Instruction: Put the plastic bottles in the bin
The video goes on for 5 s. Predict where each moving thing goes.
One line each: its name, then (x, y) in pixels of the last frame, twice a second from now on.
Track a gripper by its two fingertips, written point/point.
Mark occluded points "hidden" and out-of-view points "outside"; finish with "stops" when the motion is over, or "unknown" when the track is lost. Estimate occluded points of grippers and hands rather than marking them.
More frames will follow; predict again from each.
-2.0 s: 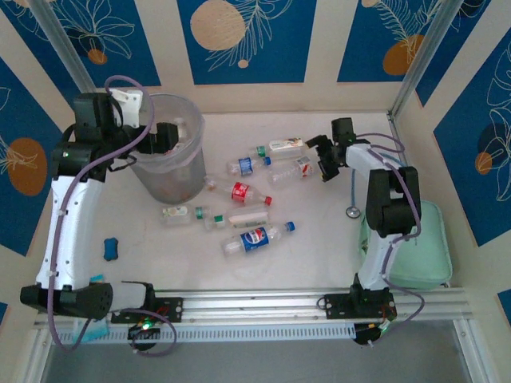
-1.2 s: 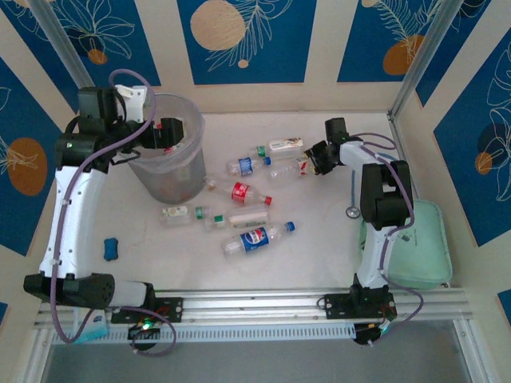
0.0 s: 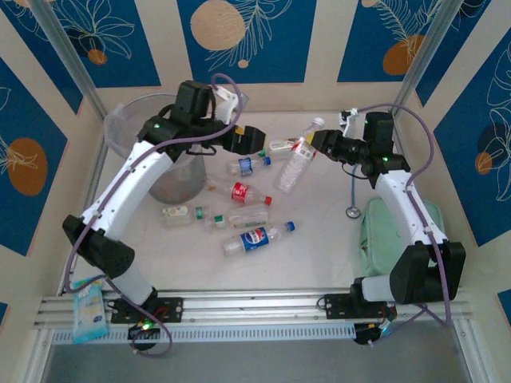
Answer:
white-capped bottle with red-white label: (298, 159) (286, 156) (256, 129) (227, 103) (189, 81) (145, 95) (152, 124) (164, 138) (163, 144) (165, 148) (168, 152)
robot's left gripper: (244, 132)/(266, 140) (270, 153)/(288, 161) (278, 155)/(285, 158) (269, 146)/(276, 148) (184, 90)/(193, 91) (140, 107)/(150, 107) (147, 138)/(157, 137) (136, 117)/(161, 117) (154, 133)/(162, 133) (170, 152)/(174, 151) (188, 148)/(191, 148)
robot's right gripper: (309, 139)/(314, 142) (293, 135)/(296, 136) (291, 131)/(294, 131) (300, 131)/(316, 133) (305, 143)/(324, 149) (301, 145)/(321, 151) (300, 146)/(319, 152) (296, 148)/(316, 153) (296, 147)/(317, 153) (289, 154)/(311, 161) (287, 170)/(307, 183)

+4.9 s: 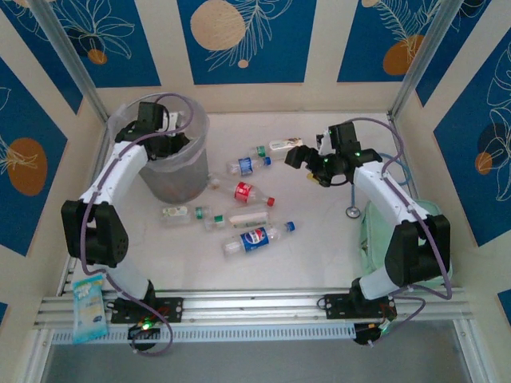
translucent bin with liner: (164, 148) (167, 150) (172, 154) (180, 155) stops
white-capped bottle with red-white label: (168, 152) (172, 154) (176, 158) stops
Pepsi bottle: (255, 239) (255, 239) (254, 237) (254, 241) (255, 245) (255, 245) (261, 229) (271, 202) (259, 162) (257, 160) (226, 139)
red-capped Coca-Cola bottle: (240, 191) (245, 191) (251, 191) (260, 191) (264, 192) stops
robot's left gripper: (185, 149)/(188, 149) (195, 146)/(198, 145) (208, 148)/(211, 147) (216, 147)/(221, 145) (206, 134)/(225, 131) (191, 125)/(215, 127) (185, 126)/(211, 129) (199, 119)/(221, 125) (240, 133)/(255, 142) (257, 139)/(269, 146) (262, 138)/(267, 141)
robot's right gripper: (288, 163)/(308, 176) (287, 218)/(306, 235) (279, 221)/(292, 238) (284, 221)/(292, 230) (295, 207)/(303, 218) (276, 222)/(292, 240) (275, 226)/(283, 234) (291, 175)/(296, 181) (271, 126)/(276, 128) (266, 124)/(270, 125) (266, 122)/(271, 123)

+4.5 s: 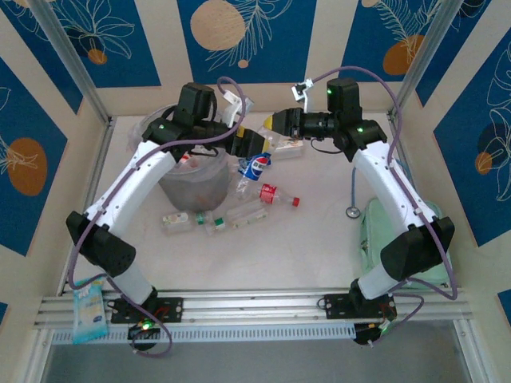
translucent bin with liner: (184, 155) (182, 154) (180, 154) (177, 153) (177, 153) (177, 153) (178, 154) (176, 153) (175, 152) (171, 148) (168, 145)
white-capped bottle with red-white label: (183, 159) (180, 158) (178, 157) (175, 156) (175, 156) (178, 156) (178, 156) (176, 155) (175, 155) (171, 150) (167, 146)
Pepsi bottle: (257, 160) (226, 139) (195, 117) (164, 96) (158, 132) (161, 145) (155, 149) (154, 151) (152, 154) (148, 150) (145, 147)
robot's left gripper: (257, 139)/(269, 146) (262, 138)/(267, 141) (234, 105)/(240, 106) (157, 81)/(166, 81) (151, 119)/(159, 118) (155, 136)/(165, 135) (138, 86)/(165, 87) (156, 93)/(157, 93) (155, 120)/(155, 120) (165, 134)/(165, 134) (154, 110)/(174, 110)
robot's right gripper: (266, 124)/(270, 125) (266, 122)/(271, 123) (277, 113)/(294, 118) (276, 124)/(293, 131) (279, 128)/(296, 136) (280, 130)/(297, 137) (280, 132)/(298, 139) (284, 136)/(303, 142) (284, 137)/(303, 143) (285, 145)/(306, 151) (273, 185)/(295, 177)

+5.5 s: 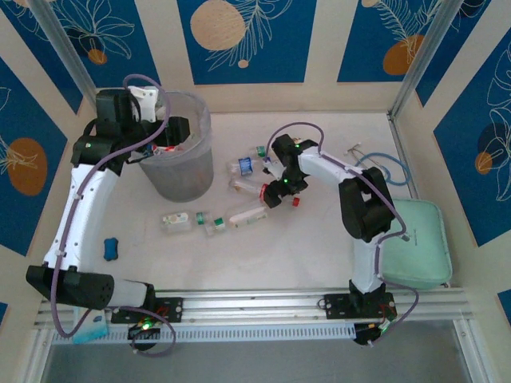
red-capped Coca-Cola bottle: (264, 192) (263, 191) (260, 167) (255, 146) (251, 138) (248, 137) (239, 143) (235, 148) (192, 104) (168, 90) (174, 111)
robot's left gripper: (165, 124)/(186, 124) (174, 125)/(193, 124) (190, 123)/(209, 120) (198, 113)/(218, 108) (210, 111)/(227, 104) (212, 114)/(230, 106) (217, 115)/(234, 106) (222, 115)/(231, 109) (174, 72)/(184, 65) (135, 45)/(147, 39) (149, 79)/(163, 75)
robot's right gripper: (274, 204)/(291, 193) (276, 204)/(288, 197) (277, 191)/(288, 185) (268, 164)/(279, 160) (259, 167)/(270, 163) (255, 165)/(266, 162) (248, 166)/(258, 163) (243, 174)/(252, 171) (248, 167)/(271, 160) (257, 173)/(280, 166) (258, 174)/(282, 168)

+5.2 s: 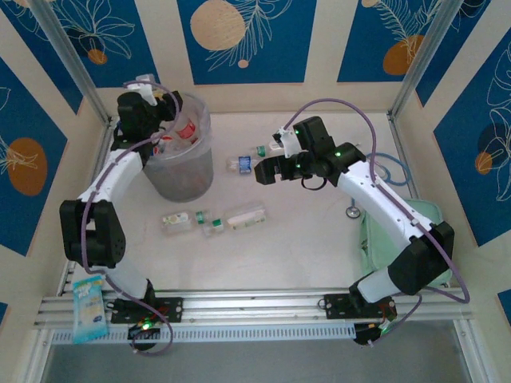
translucent bin with liner: (168, 145) (168, 145) (169, 146) (169, 147) (169, 148) (169, 148) (170, 148) (172, 150) (179, 146) (193, 144) (204, 143)
white-capped bottle with red-white label: (170, 146) (173, 146) (174, 146) (174, 145) (174, 145) (174, 145) (176, 140) (178, 138) (185, 134) (200, 133) (212, 132)
Pepsi bottle: (147, 148) (149, 148) (149, 147) (148, 146) (148, 145) (148, 145) (155, 147) (161, 152) (167, 147) (181, 144) (192, 141)
red-capped Coca-Cola bottle: (180, 122) (184, 128) (185, 128) (186, 128) (187, 129) (189, 131) (189, 132) (191, 134) (199, 130) (214, 128) (227, 126)
small blue-label bottle: (247, 164) (247, 164) (247, 164) (247, 164) (247, 164) (247, 164) (247, 164) (247, 164) (247, 164) (257, 165) (266, 166)
robot's left gripper: (162, 96)/(176, 93) (169, 105)/(182, 103) (173, 102)/(186, 100) (160, 70)/(177, 70) (181, 111)/(181, 111) (156, 78)/(176, 77) (126, 108)/(133, 107) (137, 120)/(137, 120) (150, 106)/(151, 106) (180, 94)/(181, 94) (179, 96)/(195, 92)
robot's right gripper: (259, 175)/(283, 168) (256, 176)/(281, 169) (257, 177)/(282, 170) (258, 175)/(283, 170) (258, 175)/(284, 170) (261, 179)/(285, 171) (262, 184)/(283, 175) (257, 192)/(276, 183) (258, 229)/(273, 209) (257, 225)/(264, 199) (252, 226)/(254, 205)

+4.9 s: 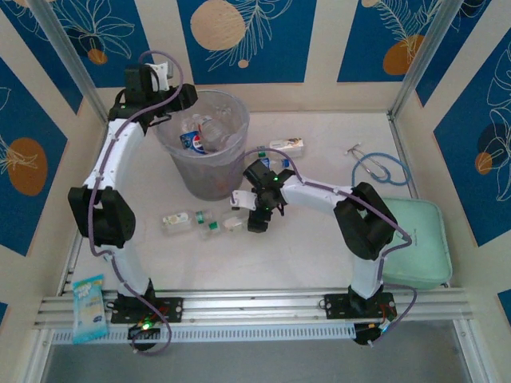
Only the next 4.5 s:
tall clear bottle with green neck: (233, 222) (238, 222) (252, 190) (258, 162) (252, 147) (228, 109) (183, 94) (179, 123) (188, 146) (193, 150)
robot's left gripper: (182, 97)/(195, 93) (161, 94)/(181, 89) (162, 107)/(182, 97) (206, 115)/(223, 106) (233, 122)/(242, 118) (228, 92)/(235, 89) (142, 46)/(151, 43) (161, 98)/(170, 97) (184, 115)/(193, 116) (191, 129)/(200, 131)
robot's right gripper: (253, 226)/(255, 204) (261, 231)/(264, 216) (272, 204)/(281, 192) (267, 180)/(277, 173) (264, 176)/(274, 169) (267, 171)/(286, 159) (286, 171)/(307, 164) (287, 174)/(309, 167) stops

